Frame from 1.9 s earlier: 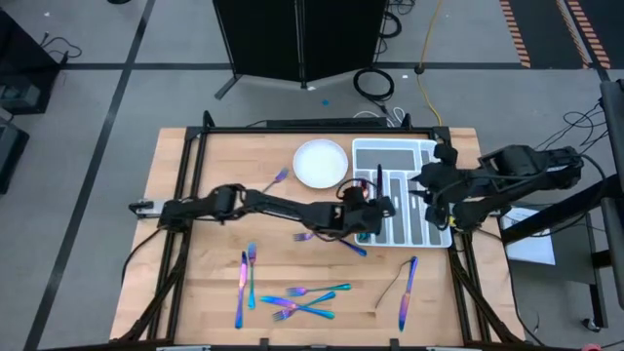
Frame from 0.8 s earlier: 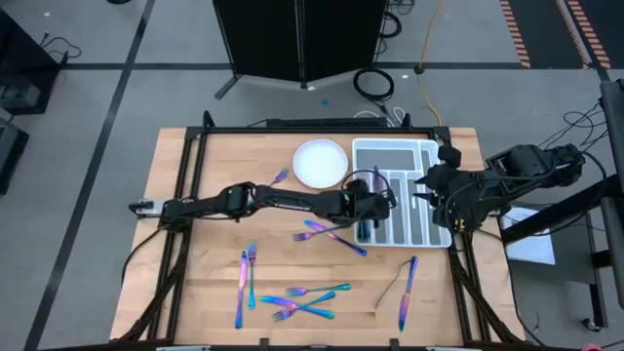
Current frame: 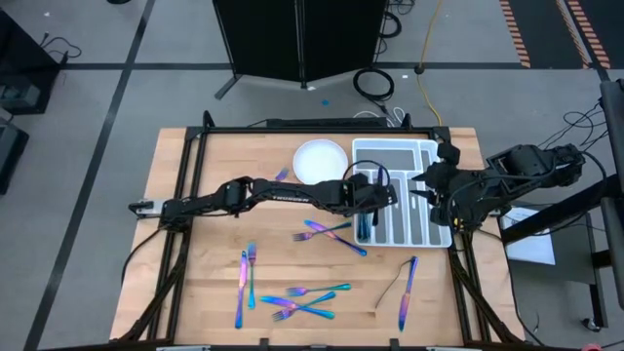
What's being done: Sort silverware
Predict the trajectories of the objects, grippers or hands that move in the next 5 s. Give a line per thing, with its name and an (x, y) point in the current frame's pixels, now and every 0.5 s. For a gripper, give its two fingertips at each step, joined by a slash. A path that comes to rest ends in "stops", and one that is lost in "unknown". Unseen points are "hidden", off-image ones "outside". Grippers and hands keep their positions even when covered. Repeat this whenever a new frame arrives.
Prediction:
iridescent knife: (377, 196) (378, 208) stops
robot's left gripper: (381, 201)/(382, 201) (374, 211)/(376, 211) (378, 202)/(384, 200) (377, 201)/(383, 199) (364, 190)/(371, 194) (305, 211)/(308, 220) (233, 244)/(237, 251) (230, 283)/(235, 288) (238, 294)/(244, 296) (237, 293)/(244, 295) (237, 288)/(240, 289)
robot's right gripper: (411, 191)/(412, 181) (411, 191)/(412, 181) (411, 191)/(412, 181) (411, 191)/(412, 181) (408, 207)/(408, 197) (364, 251)/(363, 242) (295, 270)/(296, 261) (296, 277)/(298, 268) (311, 281)/(310, 272) (317, 274)/(315, 264) (322, 273)/(320, 264)

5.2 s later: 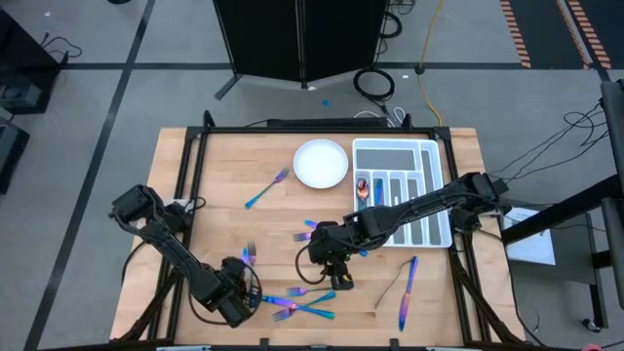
iridescent knife: (241, 287) (240, 277) (242, 256) (251, 232) (265, 221) (291, 222) stops
robot's left gripper: (238, 287)/(239, 287) (235, 274)/(239, 276) (239, 250)/(242, 252) (250, 226)/(252, 230) (268, 219)/(268, 222) (288, 218)/(288, 222) (273, 215)/(273, 218) (267, 219)/(267, 222) (270, 219)/(270, 222) (269, 220)/(269, 224) (286, 214)/(286, 223)
robot's right gripper: (322, 273)/(320, 264) (322, 273)/(320, 264) (323, 272)/(321, 263) (327, 244)/(327, 234) (338, 208)/(342, 200) (332, 204)/(332, 200) (323, 205)/(323, 204) (310, 215)/(310, 215) (322, 214)/(322, 214) stops

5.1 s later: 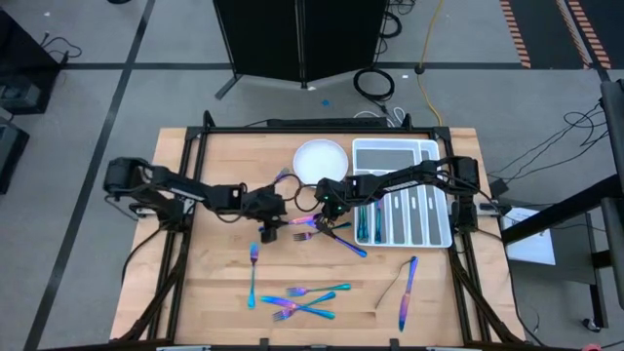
robot's left gripper: (287, 215)/(288, 224) (285, 220)/(286, 225) (289, 224)/(289, 224) (295, 223)/(295, 223) (266, 230)/(266, 230) (266, 230)/(266, 230) (265, 231)/(265, 231) (265, 231)/(265, 231) (265, 232)/(265, 232) (265, 232)/(265, 232) (271, 228)/(271, 228)
robot's right gripper: (325, 214)/(325, 214) (325, 215)/(325, 215) (319, 209)/(319, 209) (318, 208)/(318, 208) (317, 213)/(317, 213) (316, 213)/(316, 213) (301, 213)/(301, 212) (298, 224)/(298, 215) (308, 227)/(308, 219) (312, 223)/(312, 216) (312, 219)/(312, 216)

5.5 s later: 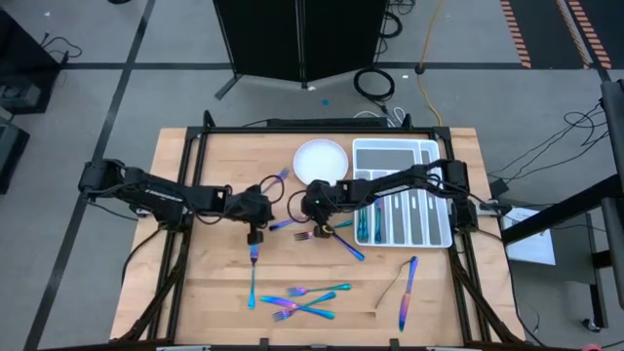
robot's left gripper: (275, 219)/(275, 219) (270, 229)/(270, 229) (270, 232)/(270, 232) (274, 231)/(274, 231) (274, 231)/(274, 232) (267, 231)/(267, 231) (267, 230)/(267, 230) (267, 230)/(267, 230) (267, 229)/(267, 229) (271, 226)/(271, 228) (282, 197)/(284, 205)
robot's right gripper: (307, 215)/(307, 215) (309, 214)/(309, 210) (310, 214)/(310, 206) (310, 214)/(310, 206) (310, 213)/(309, 206) (309, 212)/(308, 205) (320, 208)/(318, 200) (323, 211)/(321, 203) (325, 210)/(323, 203) (327, 209)/(326, 206) (327, 205)/(327, 202)

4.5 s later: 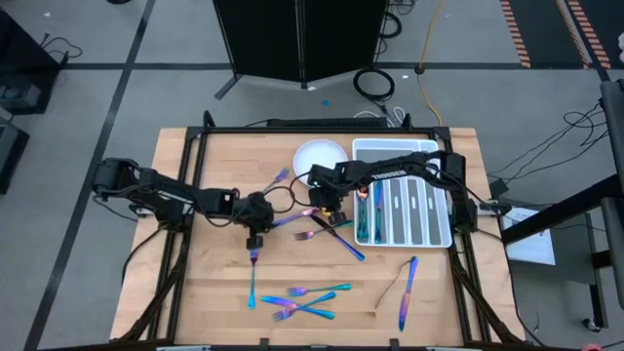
iridescent knife: (294, 216) (296, 208) (293, 206) (286, 218) (286, 211) (286, 203) (302, 197) (340, 194) (378, 190) (379, 206) (376, 202)
robot's left gripper: (271, 226)/(271, 228) (282, 197)/(284, 205) (289, 199)/(291, 204) (284, 218)/(285, 218) (288, 218)/(288, 217) (291, 216)/(291, 216) (299, 192)/(299, 192) (338, 186)/(339, 186) (385, 190)/(385, 190) (383, 205)/(384, 205) (379, 196)/(379, 196)
robot's right gripper: (327, 209)/(326, 206) (327, 205)/(327, 202) (322, 206)/(322, 203) (310, 211)/(309, 208) (309, 207)/(309, 204) (311, 207)/(309, 200) (354, 204)/(357, 191) (389, 209)/(394, 197) (404, 213)/(407, 200) (401, 211)/(403, 198) (396, 211)/(399, 198)

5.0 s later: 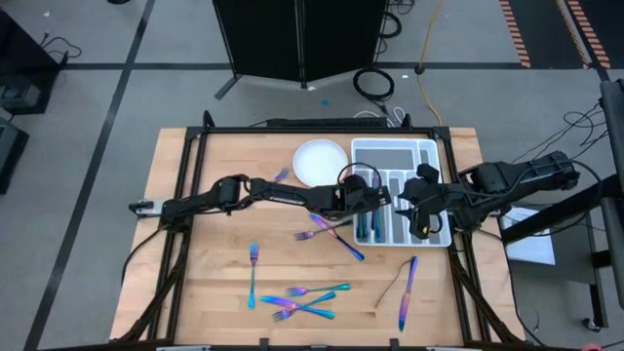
robot's left gripper: (379, 196)/(379, 196) (379, 197)/(380, 197) (380, 194)/(384, 193) (385, 189)/(389, 189) (366, 144)/(367, 144) (369, 155)/(369, 155) (373, 163)/(373, 163) (367, 140)/(367, 140) (321, 87)/(321, 87) (310, 97)/(310, 97) (285, 118)/(285, 118)
robot's right gripper: (396, 211)/(399, 198) (394, 212)/(396, 198) (394, 212)/(396, 199) (394, 213)/(397, 199) (393, 212)/(397, 199) (388, 206)/(392, 194) (386, 206)/(391, 194) (393, 186)/(400, 177) (382, 184)/(382, 184) (379, 185)/(379, 185) (384, 197)/(384, 197)

